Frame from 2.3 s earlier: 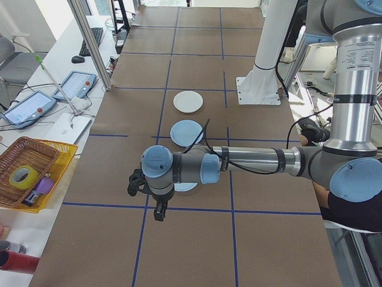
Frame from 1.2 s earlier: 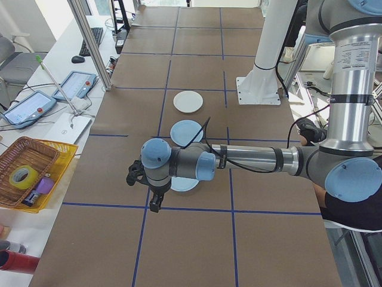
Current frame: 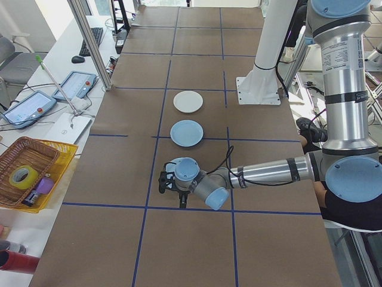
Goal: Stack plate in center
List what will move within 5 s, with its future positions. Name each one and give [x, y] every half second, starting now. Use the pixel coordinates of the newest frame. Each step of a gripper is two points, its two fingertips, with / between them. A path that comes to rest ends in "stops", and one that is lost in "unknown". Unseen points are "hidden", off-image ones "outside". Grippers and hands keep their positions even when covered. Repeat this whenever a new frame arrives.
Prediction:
light blue plate: [183, 175] [183, 175] [183, 174] [184, 172] [187, 169] [190, 166] [190, 157] [188, 142] [187, 130] stops
black gripper: [183, 207]/[184, 199] [181, 205]/[182, 197] [179, 202]/[181, 195] [178, 200]/[180, 193] [180, 197]/[182, 191] [182, 194]/[184, 189] [183, 184]/[185, 179] [182, 169]/[184, 163] [182, 154]/[183, 149] [183, 148]/[185, 143] [183, 142]/[184, 137]

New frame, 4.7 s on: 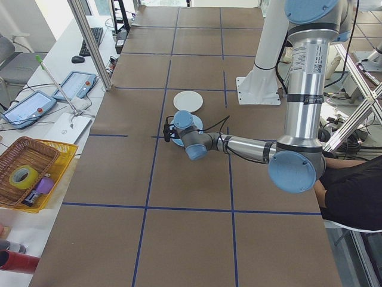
black gripper: [183, 145]/[185, 140] [182, 139]/[184, 134] [181, 133]/[183, 128] [184, 127]/[186, 121] [187, 120]/[188, 115] [190, 114]/[190, 109] [190, 114]/[190, 109] [190, 114]/[190, 109] [189, 111]/[190, 107] [184, 108]/[185, 104] [180, 118]/[182, 115]

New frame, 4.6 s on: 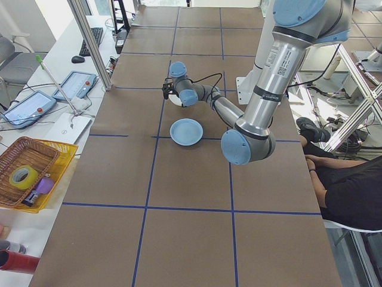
white plate: [183, 96] [182, 108] [182, 120] [186, 130] stops
black gripper: [183, 107]/[184, 103] [180, 121]/[181, 117] [178, 135]/[179, 131] [180, 144]/[181, 139] [178, 144]/[180, 139] [176, 148]/[178, 142] [163, 167]/[165, 161] [151, 186]/[153, 181] [146, 202]/[149, 197] [152, 214]/[155, 208] [153, 216]/[156, 210]

